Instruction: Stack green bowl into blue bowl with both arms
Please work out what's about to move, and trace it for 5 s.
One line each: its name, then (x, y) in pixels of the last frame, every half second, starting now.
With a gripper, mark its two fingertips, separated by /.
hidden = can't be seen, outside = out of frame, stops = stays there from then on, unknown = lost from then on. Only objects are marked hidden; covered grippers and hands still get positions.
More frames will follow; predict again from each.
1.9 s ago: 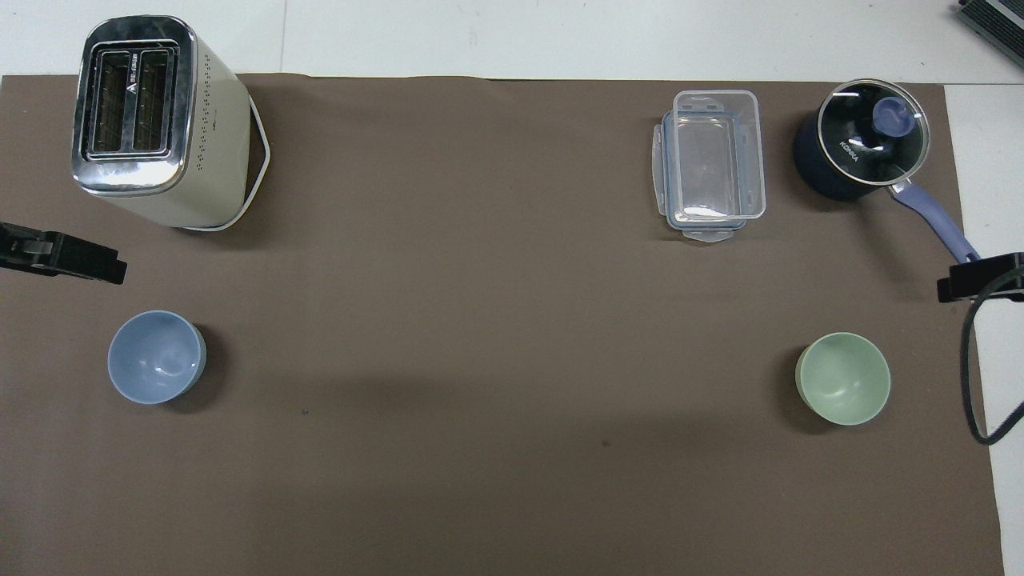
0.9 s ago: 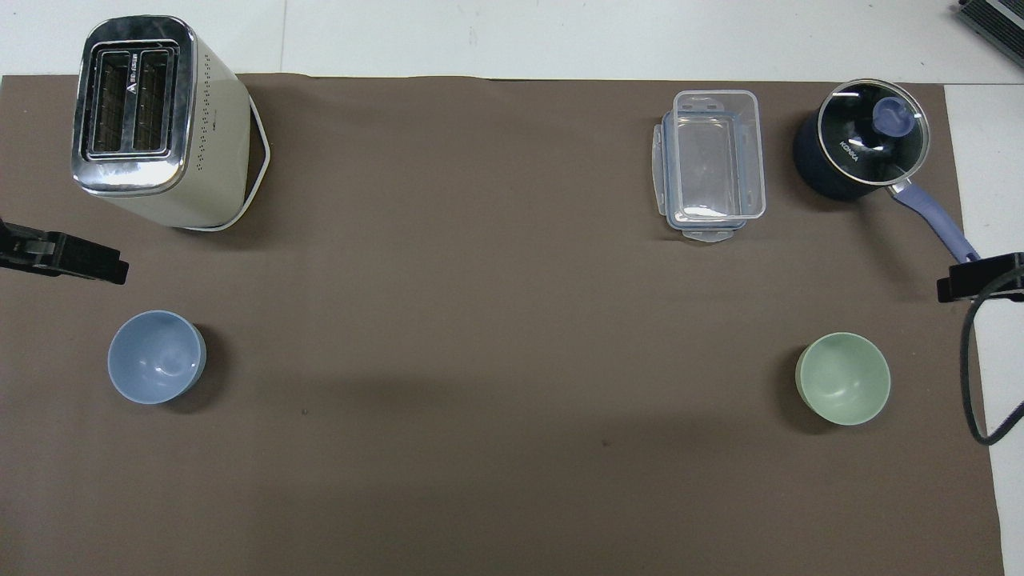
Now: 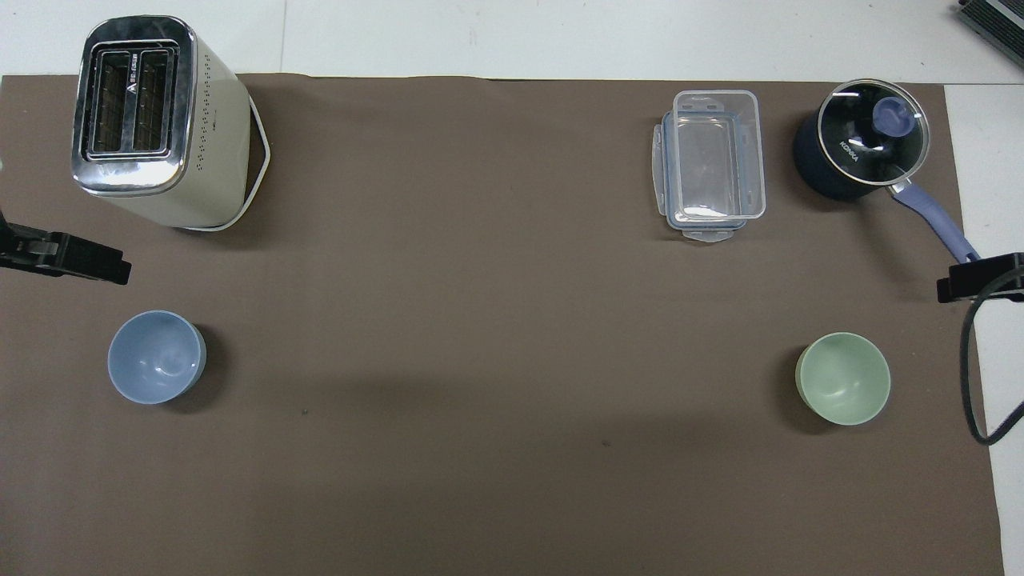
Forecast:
blue bowl: (157, 357) (157, 357) (157, 357) (157, 357) (157, 357) (157, 357) (159, 354) (167, 344) (250, 324) (347, 327) (446, 333)
robot's left gripper: (118, 271)/(30, 260) (108, 281)/(24, 266) (73, 313)/outside (96, 329)/(29, 318) (109, 342)/(49, 338) (124, 345)/(86, 342) (131, 351)/(121, 351) (125, 343)/(121, 342) (219, 319)/(215, 319) (350, 329)/(347, 329) (408, 333)/(405, 334)
robot's right gripper: outside/(938, 292) outside/(939, 292) outside/(939, 292) outside/(939, 293) outside/(940, 293) outside/(940, 293) outside/(939, 297) outside/(938, 299) outside/(945, 304) (966, 298)/(892, 302) (930, 325)/(869, 334)

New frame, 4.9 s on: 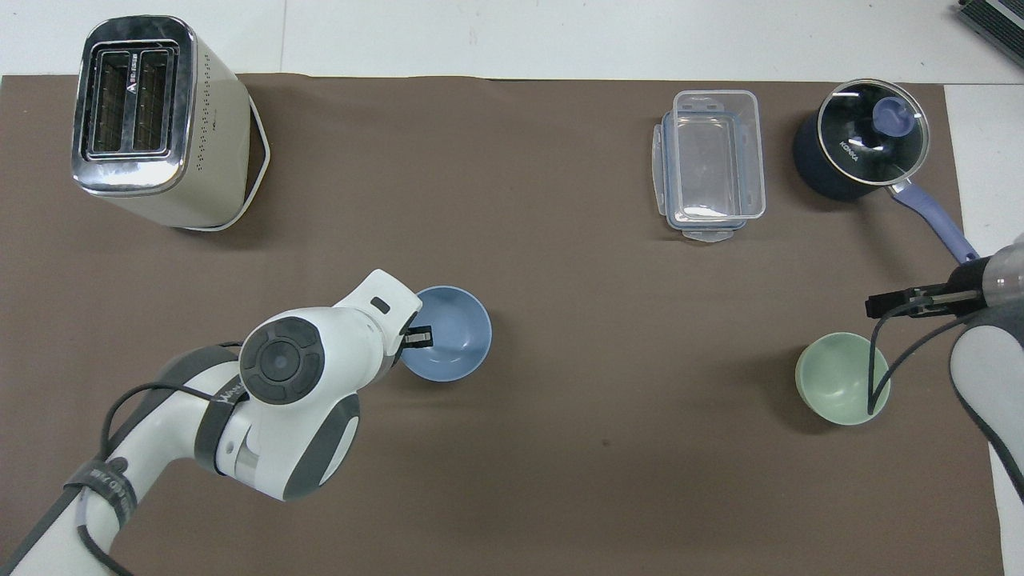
blue bowl: (443, 333) (472, 338) (487, 344) stops
green bowl: (843, 378) (843, 378) (843, 378) (841, 372) (847, 357) (847, 333) (783, 320) (679, 324) (594, 339) (516, 342) (498, 344)
robot's left gripper: (408, 334)/(405, 335) (431, 339)/(428, 340) (451, 346)/(442, 347) (463, 338)/(419, 344) (348, 304)/(281, 302) (206, 277)/(126, 268) (147, 274)/(61, 262) (115, 277)/(30, 261) stops
robot's right gripper: (930, 321)/(869, 329) (910, 351)/(855, 361) (889, 359)/(859, 365) (876, 364)/(870, 365) (881, 354)/(878, 354) (896, 330)/(894, 331) (821, 308)/(818, 308) (686, 331)/(683, 331) (596, 346)/(594, 346) (559, 347)/(556, 347) (539, 346)/(537, 346)

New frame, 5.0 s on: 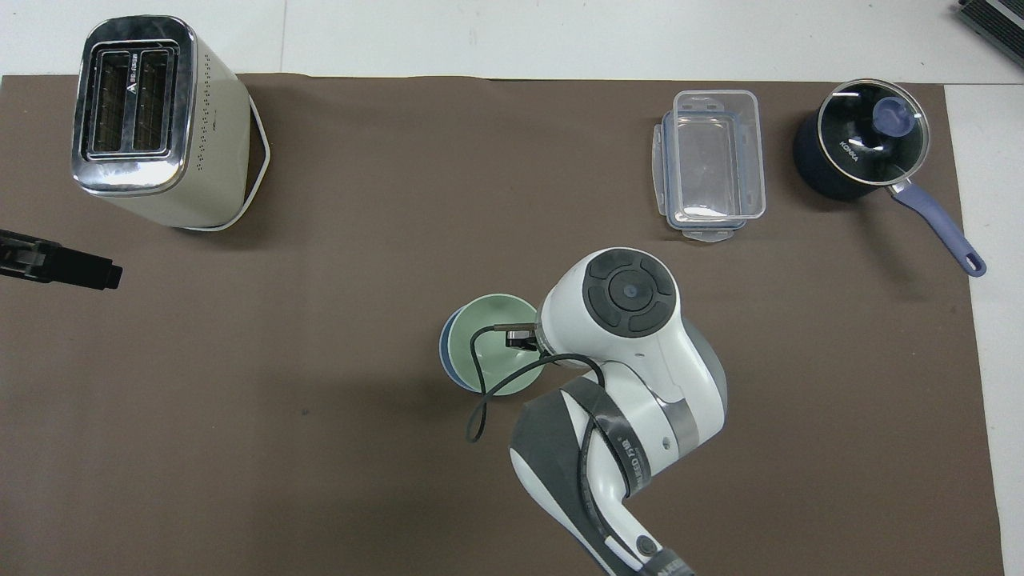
robot's right gripper: (539, 346)/(536, 346) (527, 343)/(524, 342) (527, 343)/(524, 343) (524, 339)/(522, 339) (521, 344)/(519, 344) (522, 349)/(519, 349) (523, 352)/(521, 351) (534, 349)/(515, 347) (577, 317)/(515, 312) (694, 284)/(624, 278) (817, 304)/(739, 293)

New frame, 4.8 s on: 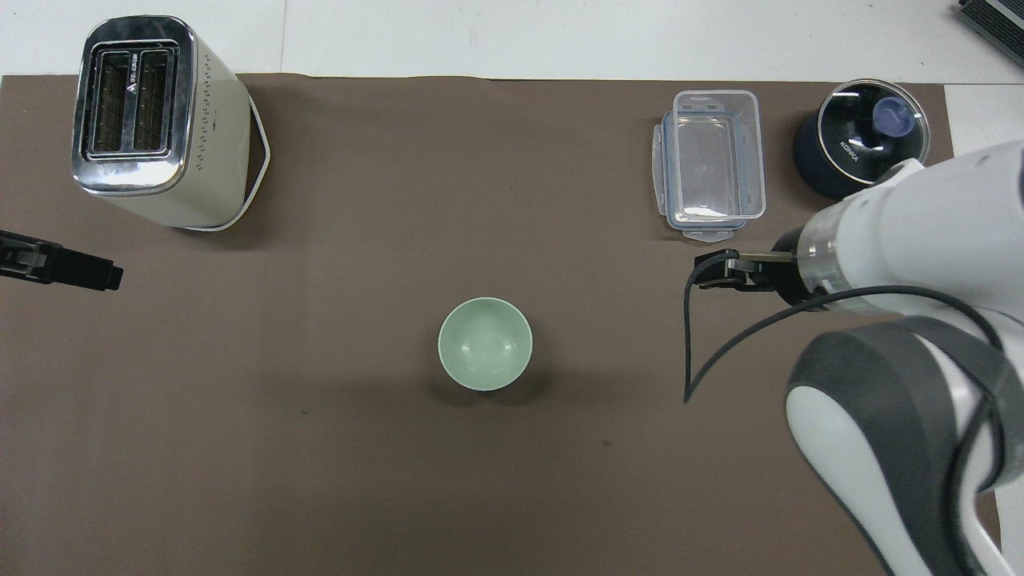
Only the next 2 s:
robot's right gripper: (775, 290)/(700, 281) (876, 310)/(797, 299) (961, 283)/(873, 274) outside/(930, 279) (1015, 289)/(920, 281)

